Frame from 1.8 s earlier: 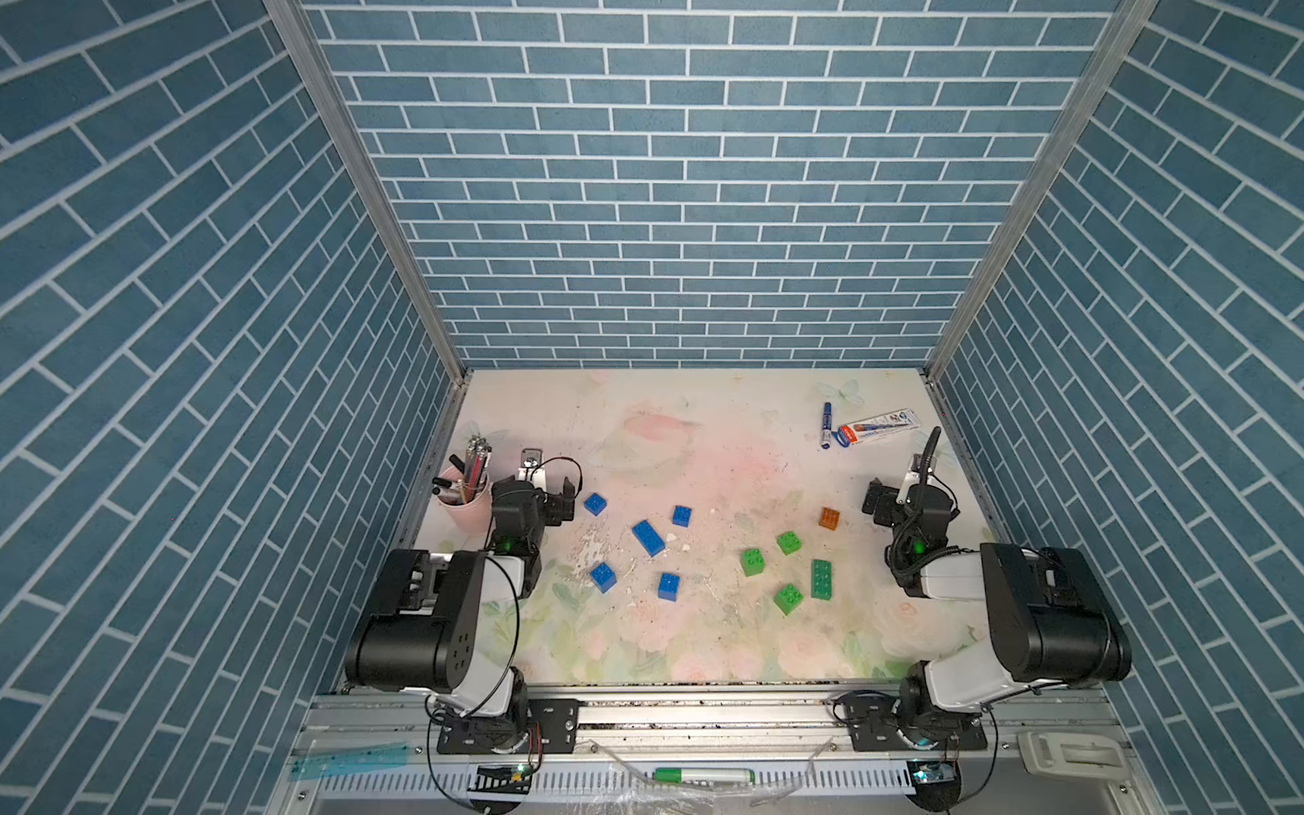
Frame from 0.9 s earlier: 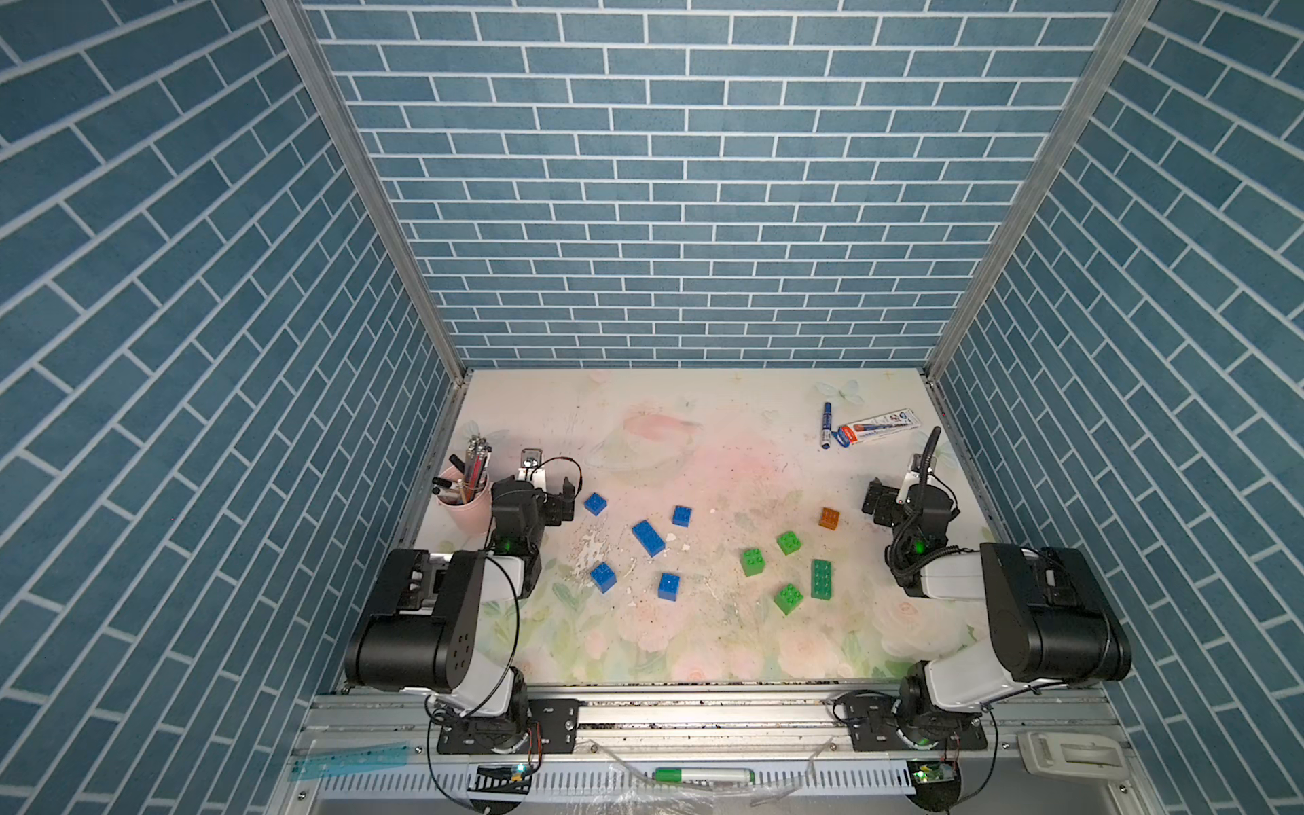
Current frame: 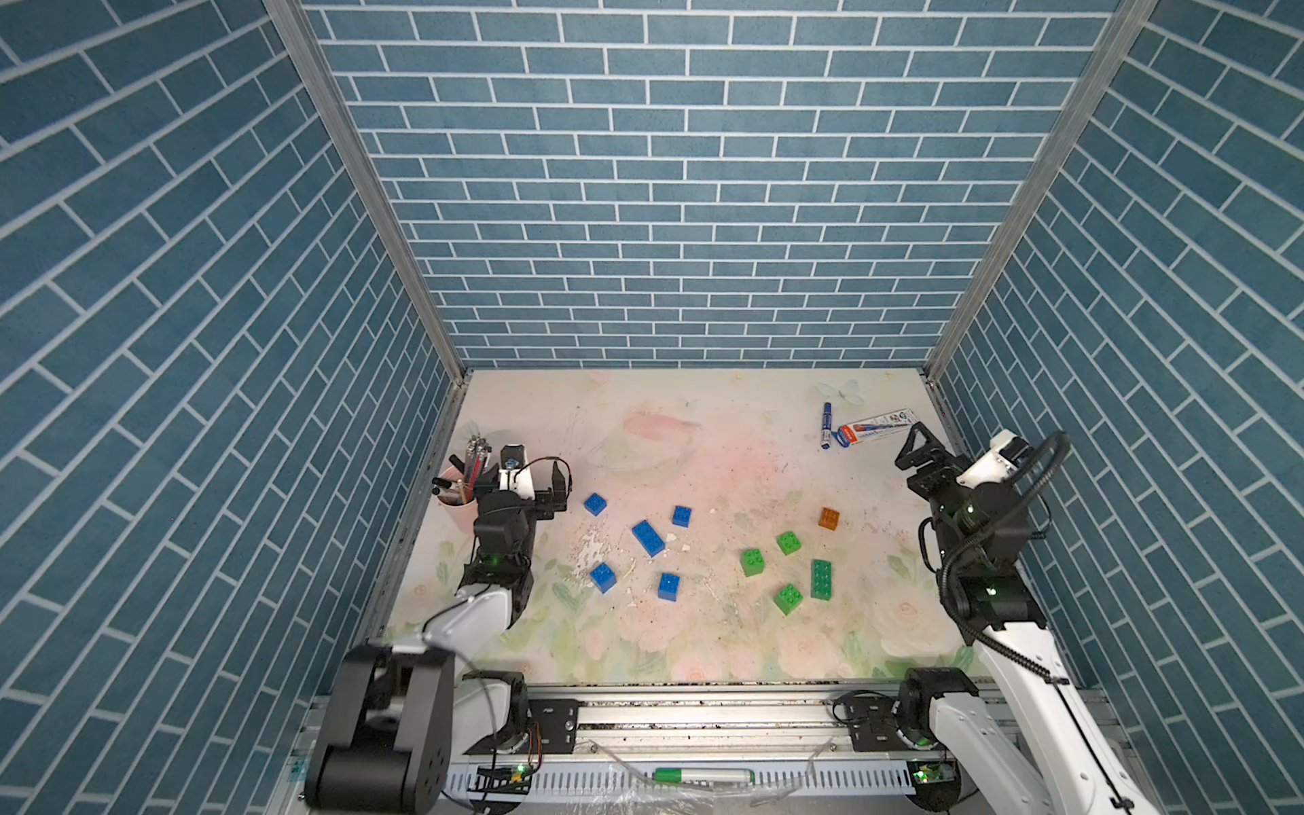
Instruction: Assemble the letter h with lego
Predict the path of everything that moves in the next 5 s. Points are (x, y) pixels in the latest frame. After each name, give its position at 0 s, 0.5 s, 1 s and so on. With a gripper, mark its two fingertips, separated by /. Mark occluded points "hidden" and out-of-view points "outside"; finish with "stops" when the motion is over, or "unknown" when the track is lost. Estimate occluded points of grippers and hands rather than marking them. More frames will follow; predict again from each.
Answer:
robot's left gripper: (501, 465)/(554, 464) (462, 448)/(509, 418) (510, 520)/(558, 490) (522, 577)/(567, 542) (554, 591)/(602, 562) (575, 594)/(621, 567) (584, 588)/(622, 566) (587, 580)/(618, 562) (590, 577)/(614, 564) (593, 576)/(612, 566) (596, 563)/(613, 559)
robot's right gripper: (917, 425)/(957, 455) (839, 439)/(884, 463) (794, 507)/(842, 517) (712, 534)/(753, 529) (702, 536)/(741, 529) (713, 538)/(753, 530) (715, 547)/(754, 537) (715, 553)/(754, 542) (713, 558)/(752, 545) stops

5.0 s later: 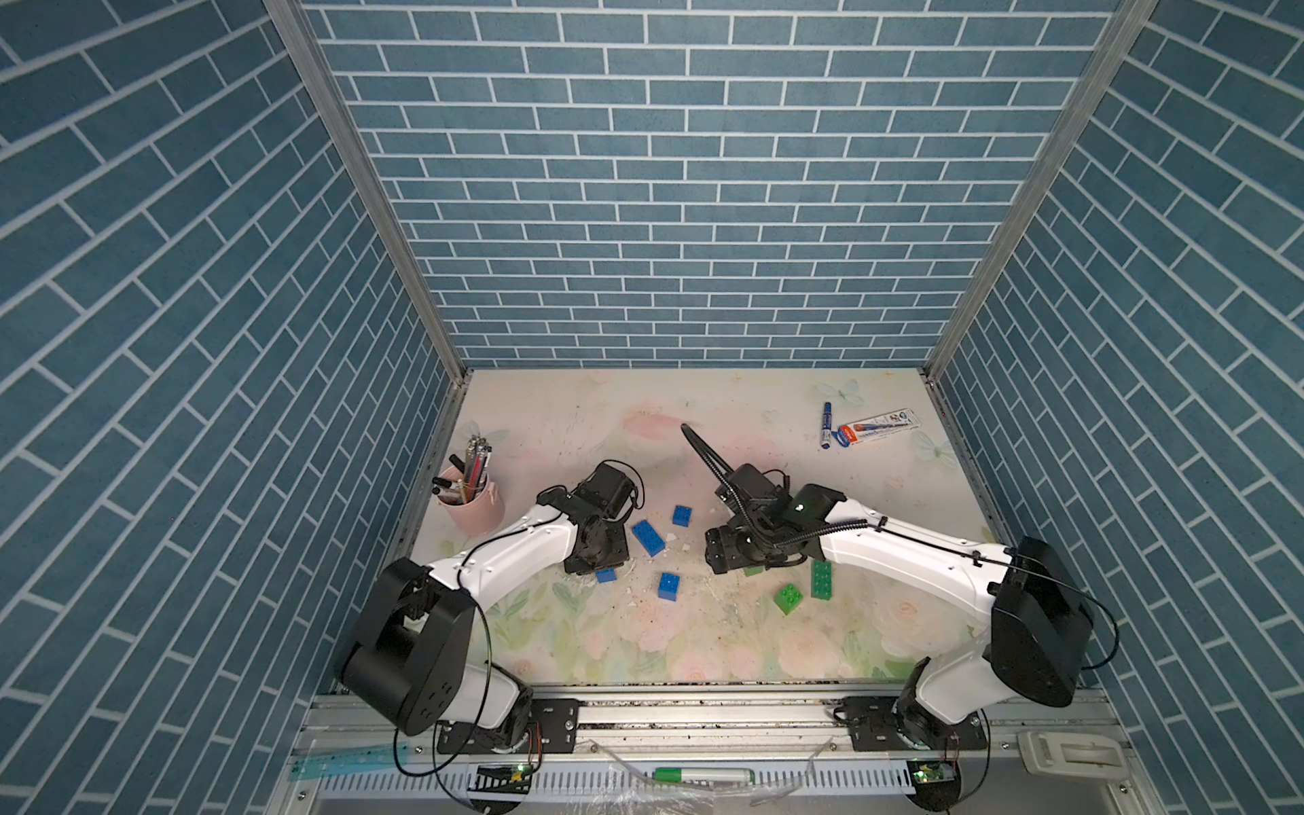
small blue square brick: (668, 585) (668, 585) (668, 585) (668, 585) (668, 585) (668, 585) (668, 585) (668, 585) (670, 588) (682, 574) (685, 561)
robot's left gripper: (597, 562)/(614, 558) (612, 556)/(629, 553) (610, 560)/(631, 558) (592, 530)/(638, 525) (524, 526)/(578, 510) (520, 525)/(574, 508) (523, 526)/(576, 509) stops
robot's right gripper: (707, 558)/(747, 551) (703, 550)/(742, 551) (703, 548)/(741, 552) (697, 556)/(730, 561) (662, 561)/(695, 564) (658, 570)/(689, 572) (656, 571)/(683, 572) (656, 575)/(679, 576) (659, 576)/(676, 576) (671, 565)/(688, 564) (674, 549)/(691, 548)

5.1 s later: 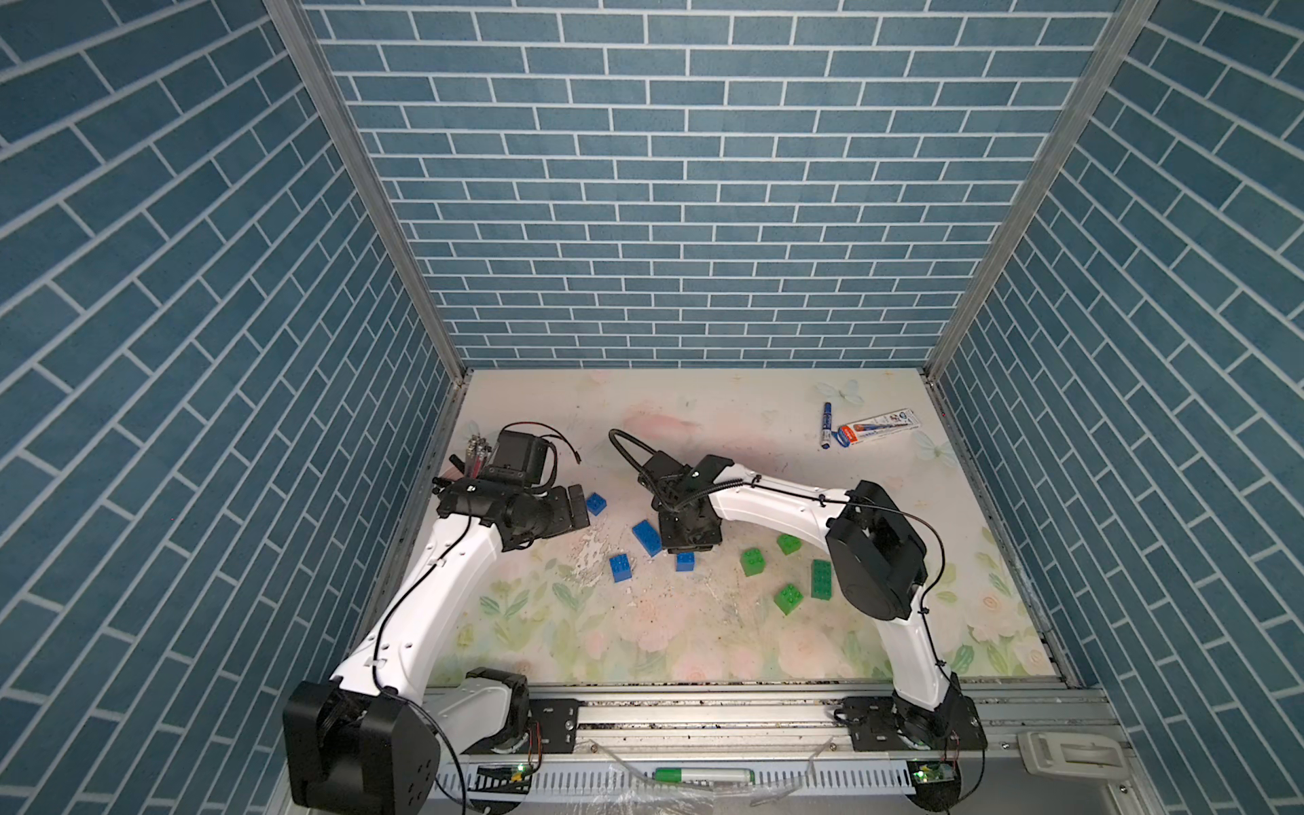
long blue brick: (648, 538) (648, 538) (648, 538) (648, 538) (650, 538) (653, 536) (659, 529) (688, 497) (723, 514) (758, 532) (742, 536)
robot's left gripper: (531, 529)/(584, 513) (532, 529)/(584, 512) (500, 539)/(555, 517) (499, 559)/(553, 532) (499, 560)/(553, 532) (500, 560)/(553, 532) (522, 577)/(572, 548) (568, 575)/(616, 550) (592, 575)/(638, 553) (608, 568)/(653, 547) (616, 555)/(660, 535)
robot's right gripper: (673, 548)/(690, 547) (666, 540)/(693, 536) (641, 520)/(664, 510) (653, 540)/(674, 526) (644, 540)/(664, 526) (646, 544)/(661, 533) (652, 544)/(664, 533) (697, 504)/(712, 492) (750, 526)/(766, 514) (751, 547)/(766, 535) (746, 557)/(760, 545)

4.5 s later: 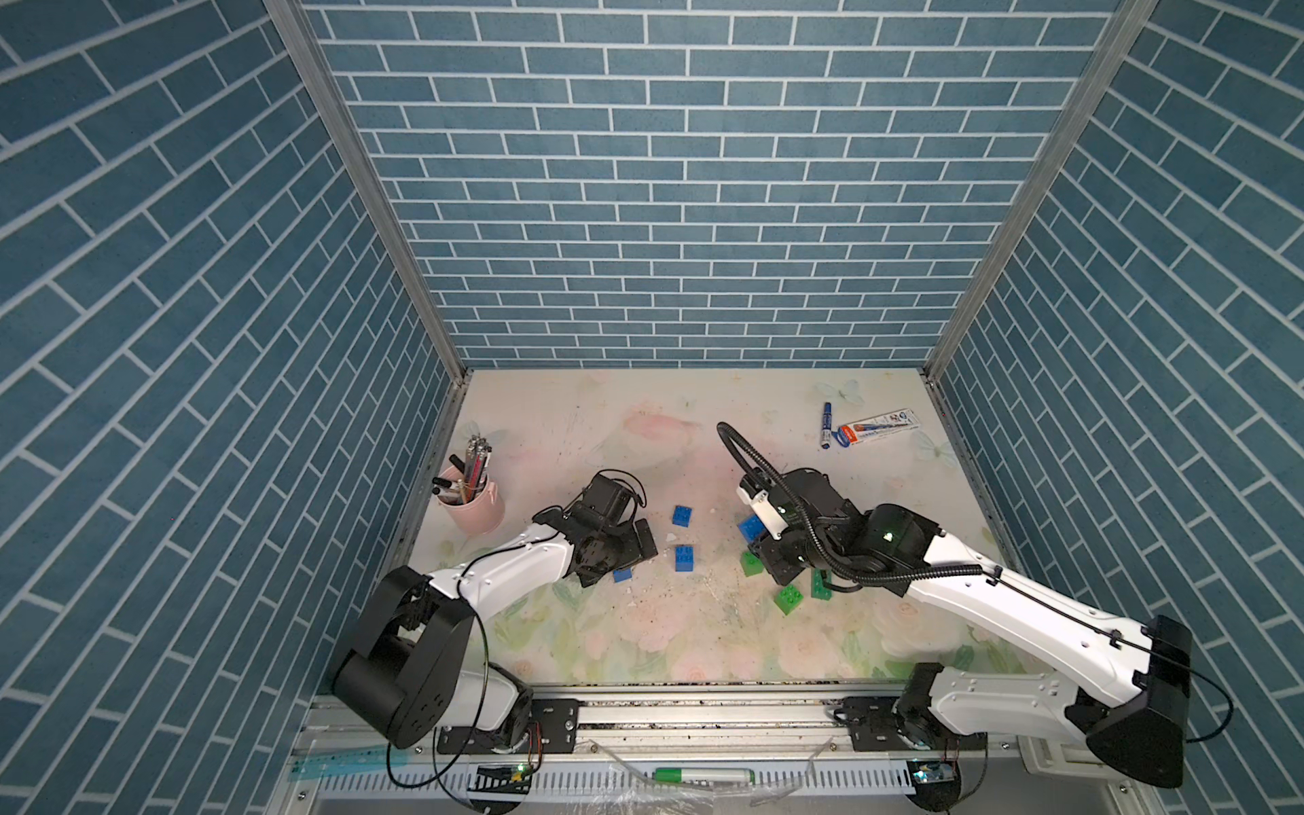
long blue brick: (758, 532) (742, 536) (726, 540) (694, 541) (652, 539) (636, 546) (634, 551) stops
robot's left gripper: (608, 568)/(653, 547) (616, 555)/(660, 535) (586, 532)/(630, 509) (504, 544)/(550, 510) (479, 554)/(530, 519) stops
robot's right gripper: (751, 547)/(766, 535) (746, 557)/(760, 545) (737, 568)/(749, 554) (687, 550)/(697, 536) (649, 548)/(656, 533) (638, 564)/(643, 549) (634, 566)/(638, 550) (632, 571)/(636, 554) (633, 570)/(636, 554) stops

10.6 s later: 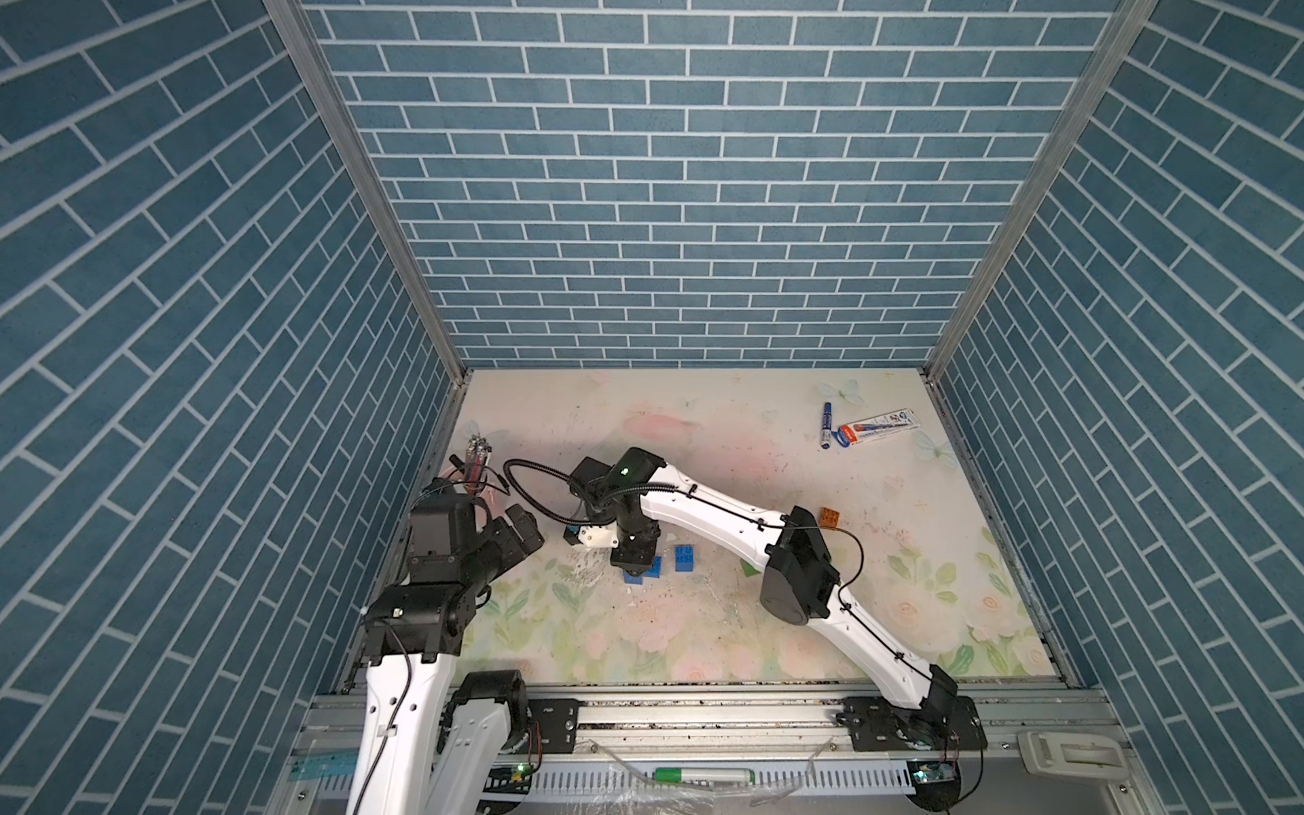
small blue square brick: (634, 573) (634, 573) (642, 577) (653, 560) (654, 562) stops
long blue brick: (644, 564) (644, 564) (652, 566) (663, 550) (664, 552) stops
robot's right gripper: (635, 578)/(638, 561) (635, 577)/(638, 561) (646, 577)/(646, 560) (656, 561)/(656, 544) stops

